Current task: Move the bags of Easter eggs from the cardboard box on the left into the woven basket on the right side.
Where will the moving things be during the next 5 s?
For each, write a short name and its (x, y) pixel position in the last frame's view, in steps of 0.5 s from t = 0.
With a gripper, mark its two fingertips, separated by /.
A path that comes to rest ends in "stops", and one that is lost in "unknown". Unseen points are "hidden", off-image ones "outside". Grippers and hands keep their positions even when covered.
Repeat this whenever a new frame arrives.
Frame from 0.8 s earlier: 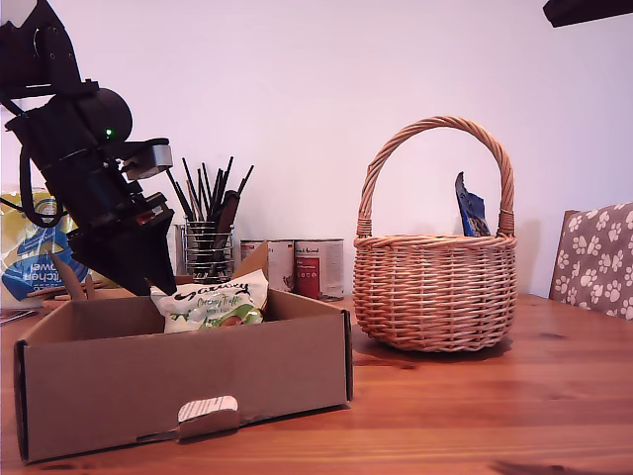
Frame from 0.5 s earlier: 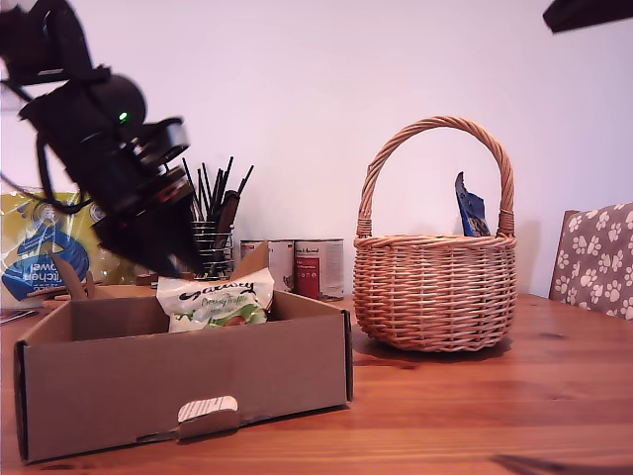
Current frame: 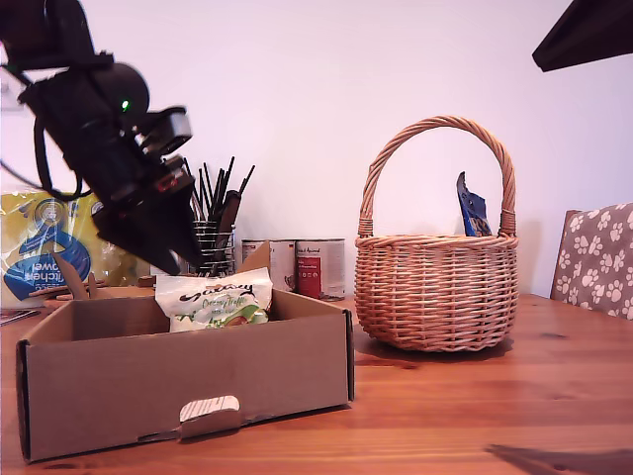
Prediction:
white and green Galaxy egg bag: (218, 318) (217, 319) (216, 320) (218, 322) (218, 332) (214, 343) (212, 319) (249, 224) (327, 140) (394, 142) (423, 184)
robot's left gripper: (178, 277)/(200, 270) (199, 285)/(224, 288) (210, 286)/(239, 306) (227, 303)/(254, 328) (233, 344)/(262, 366) (235, 357)/(251, 368) (229, 346)/(240, 352) (252, 202)/(264, 202) (336, 104)/(349, 101) (405, 154)/(419, 155) (431, 160)/(446, 162)
robot's right gripper: (533, 64)/(534, 65) (531, 64)/(532, 65) (531, 64)/(532, 65) (531, 64)/(532, 65) (531, 64)/(532, 65) (531, 64)/(532, 65) (531, 64)/(532, 65) (531, 64)/(532, 65) (531, 64)/(532, 65) (531, 64)/(532, 65) (526, 39)/(527, 40)

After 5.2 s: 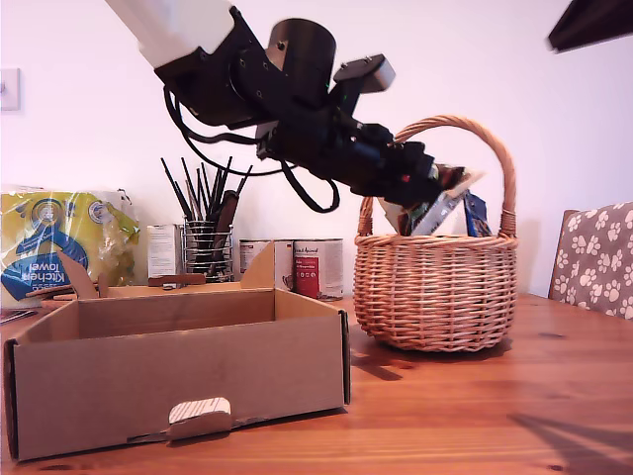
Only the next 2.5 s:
white and green Galaxy egg bag: (428, 202) (452, 198) (440, 239) (435, 255) stops
robot's left gripper: (438, 189)/(453, 191) (457, 185)/(472, 186) (443, 173)/(478, 177) (425, 117)/(430, 117) (366, 133)/(366, 133) (222, 64)/(223, 63)
robot's right gripper: (556, 37)/(557, 38) outside (559, 0)/(560, 1) (560, 3)/(562, 4) (561, 3)/(562, 4) outside

